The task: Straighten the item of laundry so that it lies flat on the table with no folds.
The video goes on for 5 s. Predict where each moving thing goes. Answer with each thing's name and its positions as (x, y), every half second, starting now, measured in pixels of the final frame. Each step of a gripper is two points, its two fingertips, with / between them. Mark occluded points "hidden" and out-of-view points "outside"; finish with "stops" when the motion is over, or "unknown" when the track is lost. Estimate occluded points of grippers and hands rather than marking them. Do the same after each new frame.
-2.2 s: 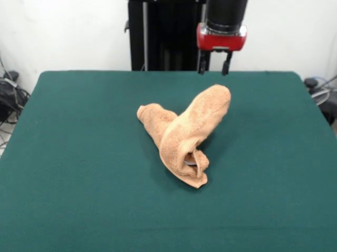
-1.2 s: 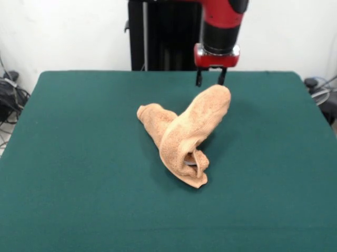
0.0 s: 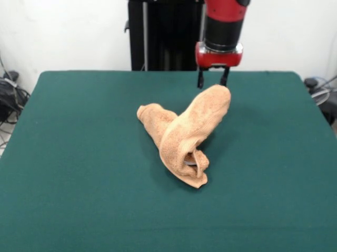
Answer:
gripper: (222, 87)/(206, 87) (232, 88)/(215, 88) (241, 96)/(224, 97) (247, 100)/(230, 102) (243, 96)/(225, 98) (238, 95)/(219, 96) (239, 97)/(220, 99) (230, 104)/(229, 104) (233, 105)/(233, 105) (233, 86)/(233, 86) (236, 53)/(236, 53)

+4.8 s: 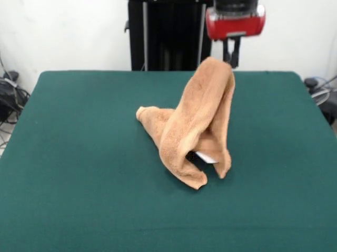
orange towel: (193, 123) (188, 133) (188, 133) (188, 133) (188, 133) (188, 133) (188, 133) (188, 134) stops
gripper: (234, 67)/(234, 67) (240, 32)/(240, 32) (243, 26)/(243, 26) (254, 46)/(233, 48) (246, 53)/(225, 55) (226, 60)/(205, 61) (219, 80)/(199, 82) (218, 94)/(200, 96) (220, 99)/(201, 101) (211, 102)/(211, 102) (213, 103)/(210, 103)

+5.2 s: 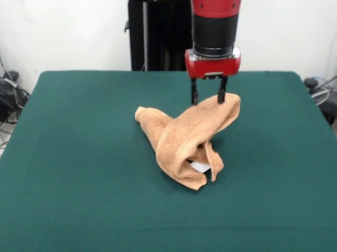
orange towel: (189, 137) (190, 137) (191, 135) (192, 132) (192, 132) (192, 132) (192, 133) (190, 133) (190, 133) (195, 130) (206, 123)
gripper: (220, 102)/(202, 104) (222, 102)/(204, 104) (230, 112)/(213, 114) (231, 117)/(215, 120) (230, 119)/(214, 121) (230, 119)/(214, 121) (229, 122)/(213, 125) (218, 124)/(213, 125) (217, 125)/(215, 125) (222, 115)/(220, 115) (240, 76)/(238, 76)

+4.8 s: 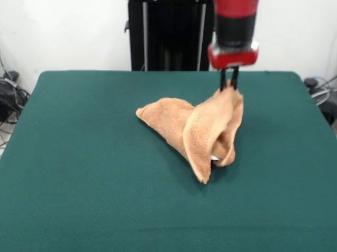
orange towel: (200, 128) (219, 111) (241, 85) (259, 61) (268, 55) (231, 72) (235, 88) (271, 91) (288, 85) (276, 88) (232, 108)
gripper: (231, 94)/(229, 94) (250, 60)/(248, 60) (270, 8)/(268, 8) outside outside outside outside outside outside outside (201, 44)/(198, 44)

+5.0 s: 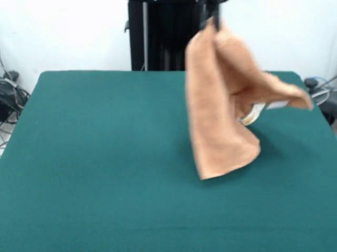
orange towel: (232, 108) (213, 123) (212, 123) (211, 123) (209, 122) (207, 123) (204, 125) stops
gripper: (208, 35)/(205, 35) (196, 64)/(194, 65) (219, 67)/(200, 71) (218, 67)/(199, 71) (221, 55)/(201, 59) (253, 13)/(231, 17) (272, 20)/(252, 25) (276, 51)/(257, 57) (277, 79)/(259, 85) (262, 84)/(246, 89) (250, 84)/(233, 88)

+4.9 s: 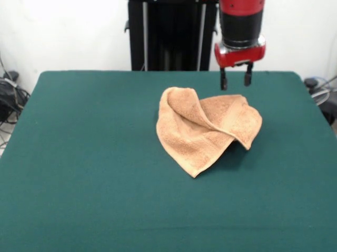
gripper: (250, 84)/(233, 88) (240, 83)/(223, 87) (238, 83)/(221, 86) (253, 85)/(236, 88) (260, 90)/(243, 94) (261, 99)/(243, 103) (260, 104)/(242, 107) (258, 107)/(241, 110) (257, 108)/(241, 112) (249, 111)/(249, 111) (250, 111)/(248, 111)

